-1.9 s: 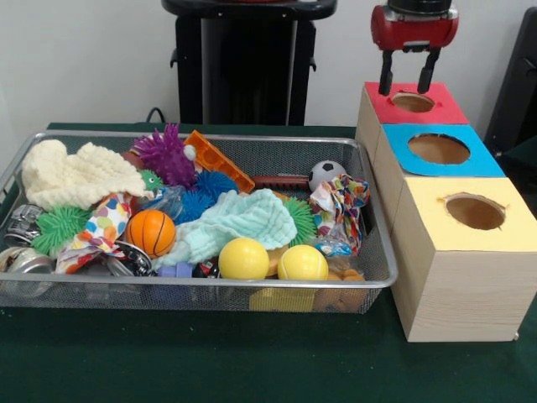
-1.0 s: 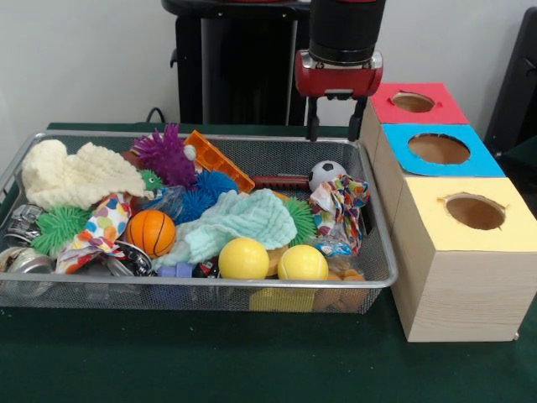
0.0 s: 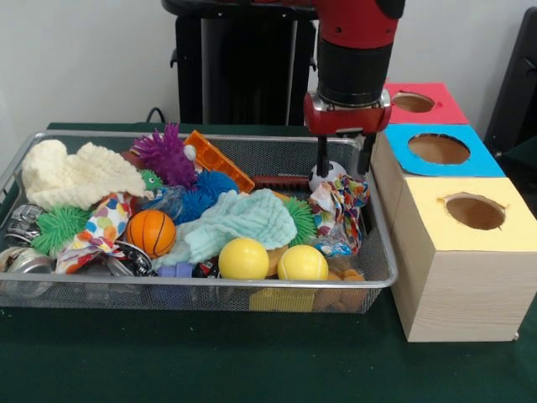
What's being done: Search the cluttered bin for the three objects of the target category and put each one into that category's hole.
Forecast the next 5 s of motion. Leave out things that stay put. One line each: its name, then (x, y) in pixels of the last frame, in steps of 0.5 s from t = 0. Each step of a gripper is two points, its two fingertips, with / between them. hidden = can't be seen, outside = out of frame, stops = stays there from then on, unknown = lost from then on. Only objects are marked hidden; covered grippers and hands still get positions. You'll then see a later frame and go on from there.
yellow tennis ball: (303, 268) (303, 268) (303, 268) (303, 268) (303, 268) (303, 268) (303, 268) (303, 268) (298, 267) (292, 264) (292, 264)
robot gripper: (322, 176)/(362, 174) (346, 210)/(388, 207) (351, 230)/(393, 226) (350, 241)/(392, 236) (350, 243)/(392, 237) (342, 240)/(386, 234) (334, 235)/(380, 229) (330, 246)/(376, 241) (328, 264)/(370, 258) (323, 281)/(364, 276) (321, 286)/(361, 282)

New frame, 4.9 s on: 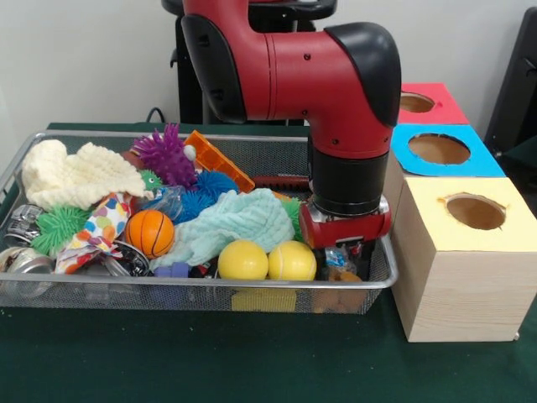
brown teddy bear: (340, 290) (339, 292) (339, 292) (339, 293) (340, 293) (340, 293) (354, 251) (371, 205) (390, 157) (397, 119) (385, 104)
crushed clear plastic bottle: (336, 257) (336, 260) (336, 261) (336, 260) (338, 258) (338, 256) (339, 247) (340, 241) stops
robot gripper: (321, 285)/(362, 281) (320, 289)/(361, 284) (320, 289)/(361, 284) (327, 288)/(359, 284) (337, 288)/(358, 284) (341, 287)/(358, 283) (353, 242)/(371, 238) (368, 194)/(387, 190) (386, 146)/(406, 141) (394, 108)/(414, 103) (383, 95)/(401, 91)

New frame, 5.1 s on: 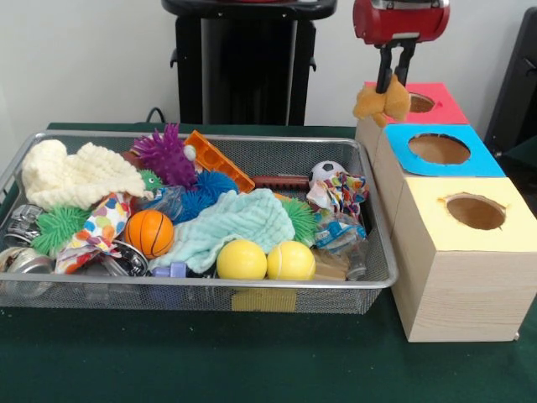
brown teddy bear: (383, 102) (382, 95) (402, 81) (415, 86) (414, 107) (414, 107) (414, 107) (415, 105) (413, 98) (412, 95) (412, 101)
robot gripper: (381, 92)/(399, 89) (379, 86)/(395, 83) (400, 72)/(416, 68) (414, 76)/(429, 72) (412, 102)/(426, 97) (411, 101)/(426, 96) (412, 100)/(427, 95) (413, 97)/(428, 92) (410, 90)/(425, 85) (409, 87)/(424, 82) (410, 97)/(424, 92)

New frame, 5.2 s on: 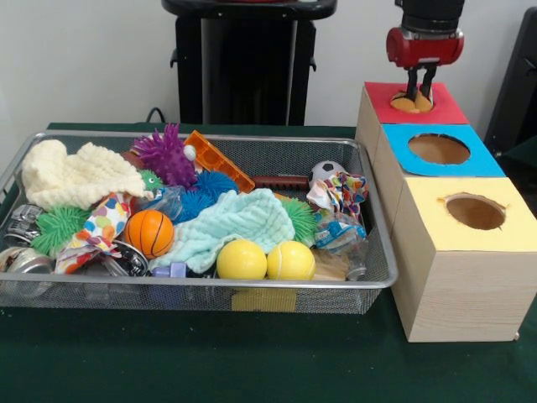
robot gripper: (410, 102)/(424, 97) (403, 123)/(420, 120) (400, 123)/(423, 121) (397, 103)/(425, 104) (396, 66)/(430, 66) (396, 30)/(432, 30) (377, 65)/(416, 66) (340, 107)/(381, 109) (314, 135)/(353, 137) (297, 167)/(336, 169) (301, 178)/(337, 177)

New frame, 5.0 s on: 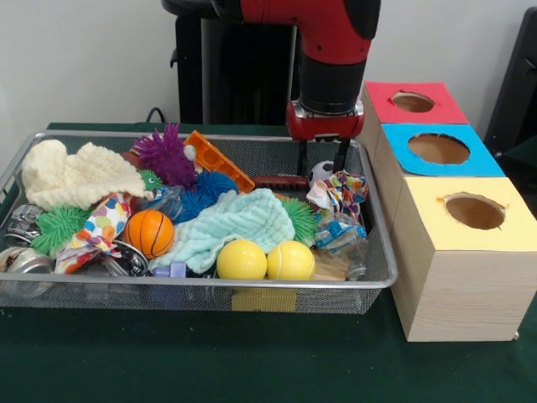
mint green cloth: (227, 228) (227, 228) (227, 228) (227, 228) (227, 228) (225, 230) (217, 232) (205, 234) (203, 233) (200, 228) (201, 225)
smooth yellow ball: (242, 263) (242, 263) (242, 263) (242, 263) (242, 263) (242, 263) (239, 264) (227, 268) (225, 268) stops
crushed clear plastic bottle: (341, 241) (341, 241) (341, 241) (341, 241) (339, 245) (329, 262) (328, 267) (328, 276) stops
small orange basketball: (150, 233) (150, 233) (150, 233) (150, 233) (150, 233) (150, 233) (147, 233) (140, 233) stops
robot gripper: (301, 178)/(337, 177) (301, 180)/(337, 178) (305, 179)/(335, 177) (312, 173)/(324, 172) (301, 185)/(312, 184) (282, 226)/(294, 226) (263, 245)/(275, 245) (240, 255)/(252, 254) (234, 254)/(247, 252) (220, 242)/(232, 241) (229, 222)/(241, 220)

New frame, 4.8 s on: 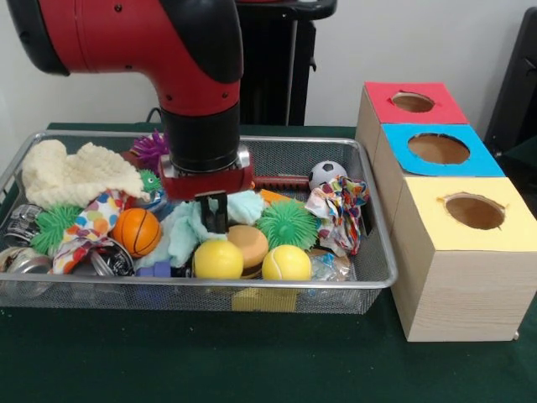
mint green cloth: (198, 225) (204, 224) (210, 226) stops
robot gripper: (209, 233)/(222, 233) (251, 209)/(262, 208) (313, 178)/(324, 177) (344, 150)/(354, 148) (334, 120)/(346, 118) (324, 103)/(336, 102) (322, 110)/(333, 108) (316, 130)/(328, 129) (311, 139)/(323, 138) (301, 133)/(313, 132) (281, 103)/(294, 103)

